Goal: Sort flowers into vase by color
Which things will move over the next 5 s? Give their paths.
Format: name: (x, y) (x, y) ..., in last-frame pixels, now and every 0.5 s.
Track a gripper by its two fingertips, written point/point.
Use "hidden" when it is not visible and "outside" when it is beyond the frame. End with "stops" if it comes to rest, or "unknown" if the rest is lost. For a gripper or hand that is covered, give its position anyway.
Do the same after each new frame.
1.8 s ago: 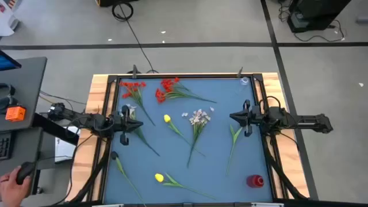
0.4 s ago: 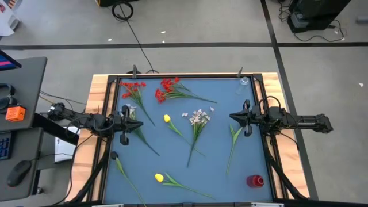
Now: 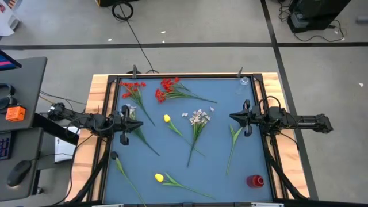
robot's left gripper: (143, 124)/(143, 125) (143, 123)/(143, 124) (141, 116)/(141, 117) (141, 107)/(142, 108) (148, 109)/(150, 112) (146, 108)/(150, 110) (145, 108)/(149, 111) (149, 112)/(153, 114) (151, 111)/(155, 113) stops
robot's right gripper: (230, 116)/(230, 115) (235, 106)/(235, 105) (243, 90)/(243, 90) (231, 95)/(231, 95) (212, 105)/(215, 105) (225, 123)/(232, 123) (234, 136)/(241, 135) (233, 143)/(239, 142) (234, 141)/(239, 141) (235, 141)/(238, 141) (227, 134)/(228, 134)

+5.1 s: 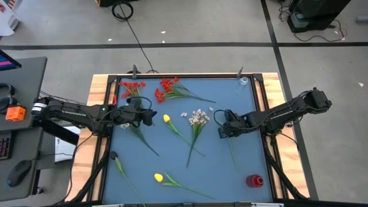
black tulip: (228, 135) (201, 113) (196, 105) (196, 102) (196, 90) (196, 79) (194, 81) (192, 83) (193, 84) (192, 83) (210, 74)
robot's left gripper: (153, 111)/(157, 112) (162, 109)/(165, 113) (169, 110)/(171, 115) (165, 109)/(168, 114) (168, 103)/(170, 108) (178, 93)/(180, 99) (184, 94)/(185, 100) (189, 97)/(189, 103) (195, 99)/(195, 101) (195, 99)/(195, 99) (193, 97)/(193, 101)
robot's right gripper: (226, 134)/(227, 134) (199, 118)/(200, 118) (194, 111)/(194, 110) (201, 117)/(201, 117) (193, 99)/(193, 99) (193, 87)/(193, 86) (192, 91)/(192, 90) (189, 94)/(189, 93) (189, 94)/(189, 93) (189, 94)/(189, 90) (194, 83)/(195, 83)

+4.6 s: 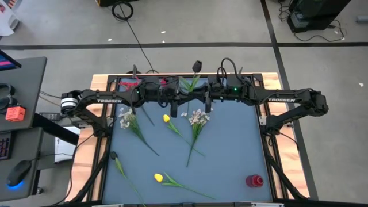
black tulip: (192, 83) (214, 72) (237, 61) (254, 53) (249, 62) (245, 66) stops
robot's left gripper: (195, 99)/(195, 99) (190, 99)/(191, 104) (173, 94)/(175, 99) (164, 98)/(166, 102) (163, 98)/(166, 103) (152, 110)/(156, 113) (144, 118)/(148, 120) (144, 121)/(149, 123) (150, 125)/(155, 126) (151, 127)/(156, 128) (145, 112)/(150, 111)
robot's right gripper: (189, 92)/(189, 90) (201, 77)/(201, 77) (245, 56)/(245, 56) (251, 57)/(251, 57) (244, 66)/(246, 65) (244, 79)/(250, 79) (238, 95)/(243, 95) (229, 106)/(234, 105) (220, 120)/(224, 119) (201, 130)/(205, 129) (197, 125)/(200, 123)

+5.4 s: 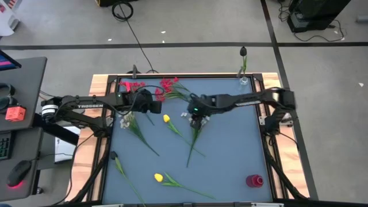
red flower bunch: (177, 91) (177, 91) (178, 91) (178, 91) (179, 87) (176, 76) (171, 66) (169, 64) (166, 64) (163, 66) (166, 63)
robot's left gripper: (153, 107)/(158, 108) (151, 108)/(155, 109) (150, 107)/(155, 108) (150, 107)/(155, 108) (150, 107)/(155, 108) (154, 106)/(158, 107) (157, 104)/(160, 106) (167, 96)/(170, 101) (178, 99)/(179, 105) (180, 99)/(180, 101) (179, 96)/(180, 99)
robot's right gripper: (191, 117)/(193, 112) (186, 101)/(188, 97) (191, 100)/(193, 96) (196, 100)/(197, 97) (199, 102)/(199, 102) (192, 89)/(192, 89) (186, 79)/(186, 79) (174, 88)/(174, 88) stops

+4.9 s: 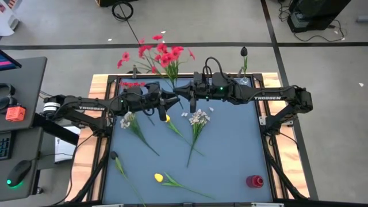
red flower bunch: (166, 63) (169, 64) (166, 89) (175, 71) (179, 68) (182, 68) (191, 67) (222, 58) (256, 50) stops
robot's left gripper: (179, 95)/(180, 99) (179, 101)/(179, 101) (183, 109)/(183, 109) (182, 106)/(182, 107) (182, 102)/(182, 102) (182, 104)/(182, 104) (181, 108)/(181, 108) (175, 108)/(177, 113) stops
robot's right gripper: (174, 90)/(174, 90) (178, 94)/(178, 91) (179, 108)/(178, 99) (189, 101)/(188, 93) (188, 98)/(187, 89) (178, 100)/(177, 92) (179, 89)/(179, 89) (212, 70)/(213, 69) (250, 62)/(251, 62) stops

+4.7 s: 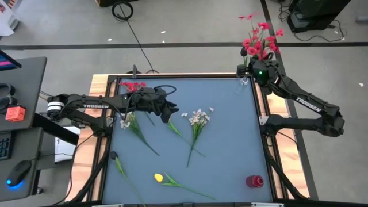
red flower bunch: (256, 48) (254, 52) (251, 56) (248, 60) (249, 62) stops
robot's left gripper: (176, 106)/(179, 110) (175, 107)/(178, 110) (173, 106)/(176, 110) (174, 100)/(177, 103) (162, 98)/(166, 101) (138, 119)/(144, 120) (136, 133)/(142, 132) (142, 132)/(148, 131) (143, 110)/(149, 110) (140, 98)/(145, 97) (139, 104)/(144, 102)
robot's right gripper: (251, 58)/(252, 58) (248, 61)/(250, 61) (243, 70)/(252, 69) (244, 82)/(252, 83) (237, 98)/(244, 98) (228, 116)/(235, 116) (222, 122)/(227, 121) (226, 139)/(229, 137) (231, 150)/(234, 147) (230, 143)/(236, 142) (227, 137)/(233, 137)

